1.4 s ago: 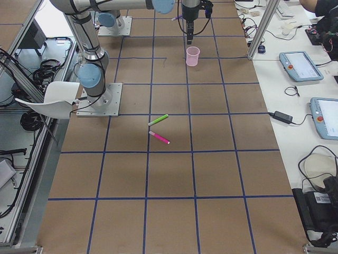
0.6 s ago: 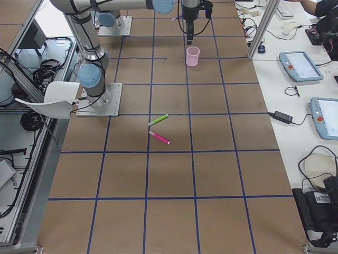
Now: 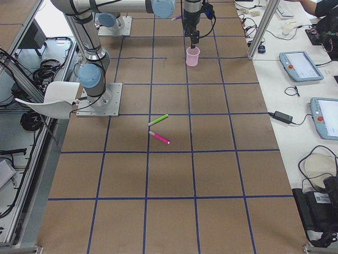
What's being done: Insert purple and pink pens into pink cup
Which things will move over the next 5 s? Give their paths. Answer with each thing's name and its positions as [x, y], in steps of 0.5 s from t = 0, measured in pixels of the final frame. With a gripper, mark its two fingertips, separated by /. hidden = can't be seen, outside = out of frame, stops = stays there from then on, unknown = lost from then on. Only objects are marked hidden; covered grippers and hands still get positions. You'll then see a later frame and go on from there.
robot's left gripper: outside outside outside outside outside outside outside [180, 5]/[187, 9] [178, 10]/[185, 14] [179, 13]/[186, 16] [180, 15]/[184, 17]
robot's right gripper: [187, 38]/[193, 48] [181, 61]/[192, 73] [162, 100]/[177, 109] [157, 127]/[174, 127] [161, 141]/[174, 132] [159, 141]/[170, 132] [160, 142]/[170, 134] [160, 142]/[170, 135] [163, 140]/[166, 138] [163, 140]/[165, 139] [166, 136]/[169, 135]

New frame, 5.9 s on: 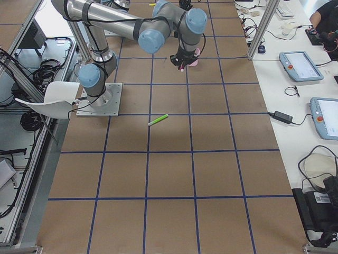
pink pen: [182, 66] [186, 56] [190, 47] [193, 41] [192, 48] [191, 55] stops
purple pen: hidden hidden hidden hidden hidden hidden hidden hidden [201, 16] [198, 26] [196, 35]
robot's left gripper: [182, 14]/[183, 14] [184, 9]/[185, 9] [186, 5]/[188, 6] [189, 3]/[190, 4] [190, 3]/[192, 3] [190, 1]/[192, 1] [193, 1]/[195, 2] [200, 6]/[202, 7] [202, 14]/[204, 14] [202, 24]/[203, 24] [200, 31]/[201, 32]
robot's right gripper: [180, 65]/[183, 64] [186, 45]/[189, 45] [188, 41]/[191, 42] [192, 45]/[195, 45] [193, 49]/[195, 49] [189, 49]/[196, 50] [188, 44]/[202, 46] [190, 41]/[205, 45] [183, 32]/[192, 42] [183, 31]/[187, 40] [185, 30]/[187, 40]

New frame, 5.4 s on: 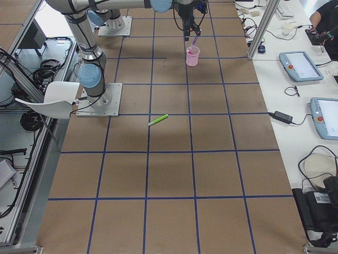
purple pen: [194, 42] [194, 46] [194, 50] [194, 54] stops
robot's left gripper: [198, 34]/[199, 35] [198, 38]/[199, 39] [197, 38]/[200, 42] [199, 27]/[204, 33] [198, 6]/[201, 13] outside outside outside outside stops
robot's right gripper: [185, 30]/[187, 40] [189, 30]/[189, 40] stops

